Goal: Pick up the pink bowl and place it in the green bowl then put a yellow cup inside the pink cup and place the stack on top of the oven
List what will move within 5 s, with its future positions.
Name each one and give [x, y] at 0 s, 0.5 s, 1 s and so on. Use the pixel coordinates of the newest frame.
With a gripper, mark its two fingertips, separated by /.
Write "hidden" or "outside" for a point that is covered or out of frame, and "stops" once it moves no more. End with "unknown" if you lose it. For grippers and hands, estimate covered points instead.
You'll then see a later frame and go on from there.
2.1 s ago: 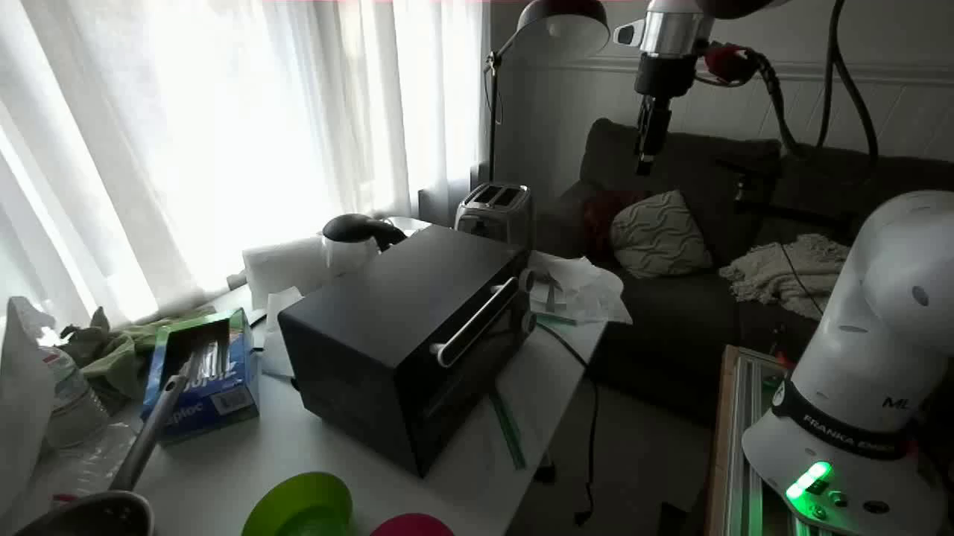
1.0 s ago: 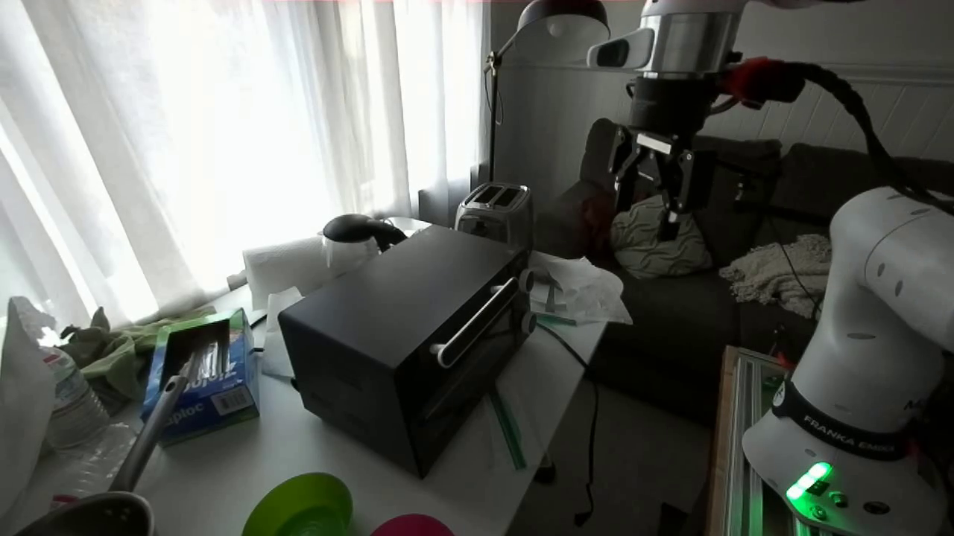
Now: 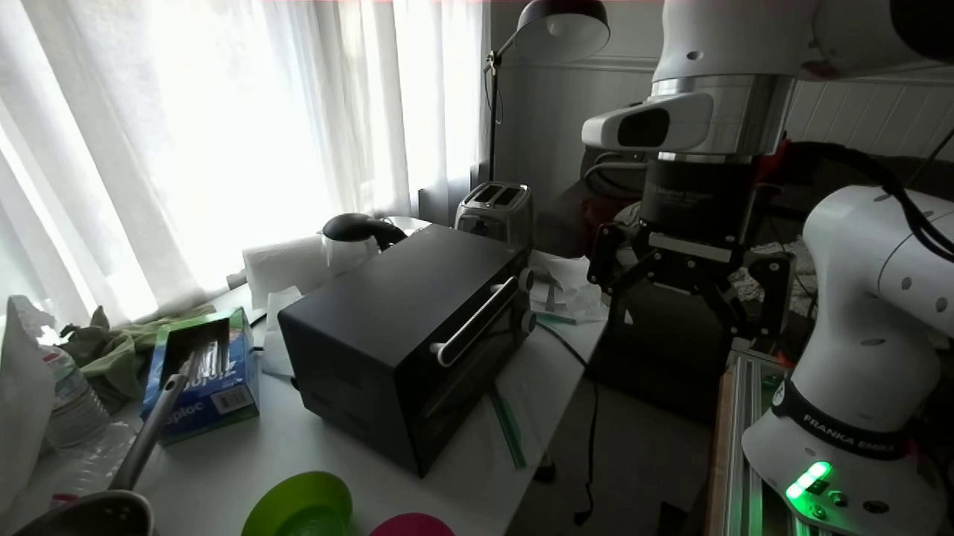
gripper: [619, 330]/[714, 367] [616, 350]/[721, 388] [605, 523]/outside [598, 532]/outside outside outside outside outside outside outside outside

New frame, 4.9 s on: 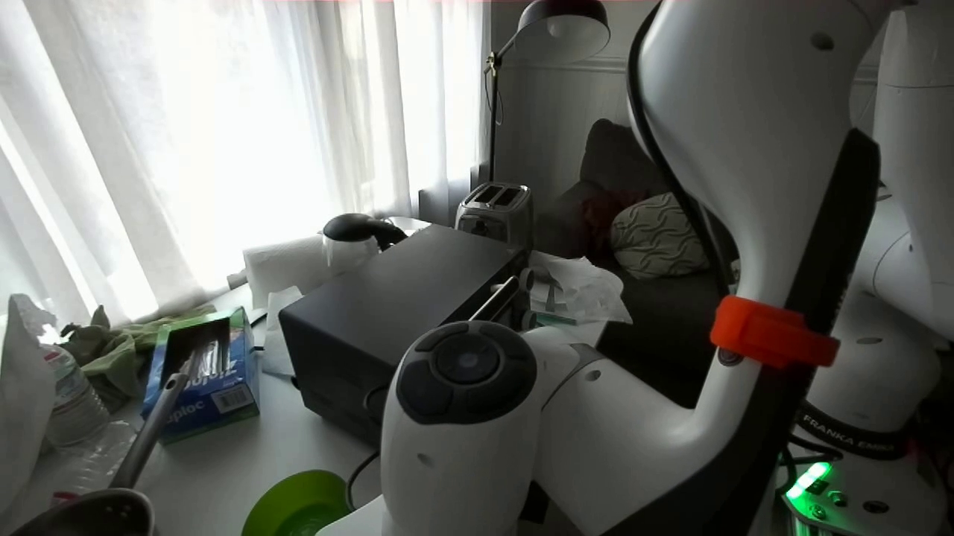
pink bowl: hidden hidden [383, 517] [356, 499] [314, 507] [281, 513] [270, 512] [274, 515] [287, 519] [292, 520] hidden
gripper: outside outside [427, 535]/outside [406, 513]/[409, 515] [362, 533]/[364, 535] outside [313, 534]/[315, 535] outside outside [309, 523]/outside outside

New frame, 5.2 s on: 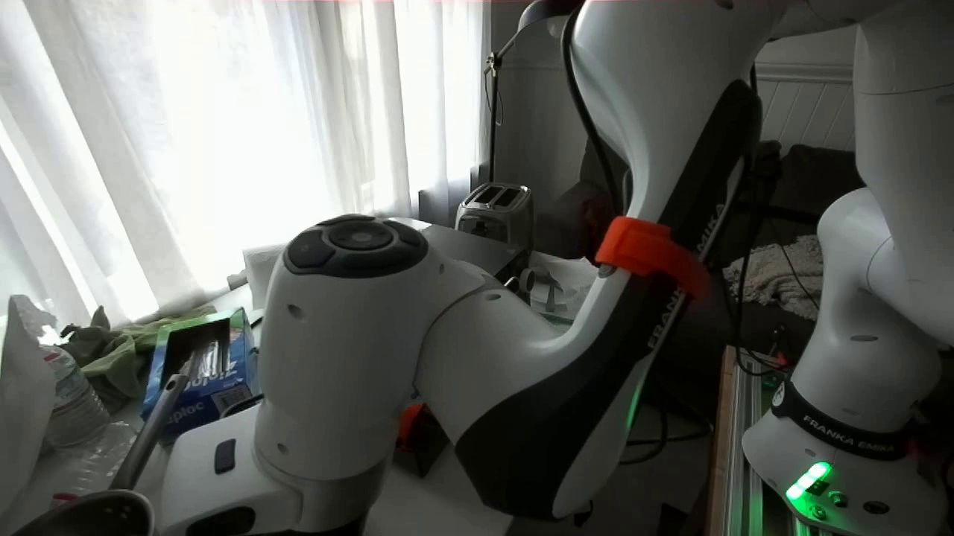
yellow cup: hidden hidden hidden hidden hidden hidden [258, 490] [279, 511] [294, 527] [294, 527] hidden
gripper: outside outside outside outside outside outside [292, 500]/[295, 503] [314, 535]/outside outside [301, 531]/outside outside

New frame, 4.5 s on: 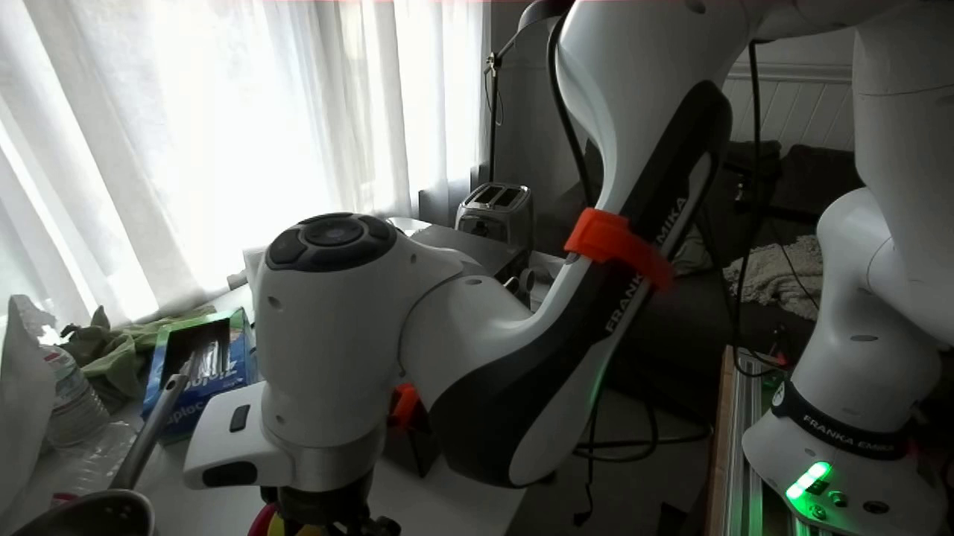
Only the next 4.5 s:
pink bowl: [300, 526] hidden hidden hidden [298, 529] [279, 450] [275, 374] [322, 337] [368, 300] [400, 275]
green bowl: hidden hidden hidden hidden hidden hidden [280, 392] [326, 354] [371, 317] [401, 292]
yellow cup: [294, 527] hidden hidden hidden [292, 530] [282, 444] [284, 362] [324, 324] [364, 286] [391, 261]
gripper: [300, 530]/outside outside outside outside outside [302, 500]/[307, 505] [320, 372]/[324, 378] [389, 294]/[392, 300] [405, 288]/[406, 293] [402, 294]/[404, 307]

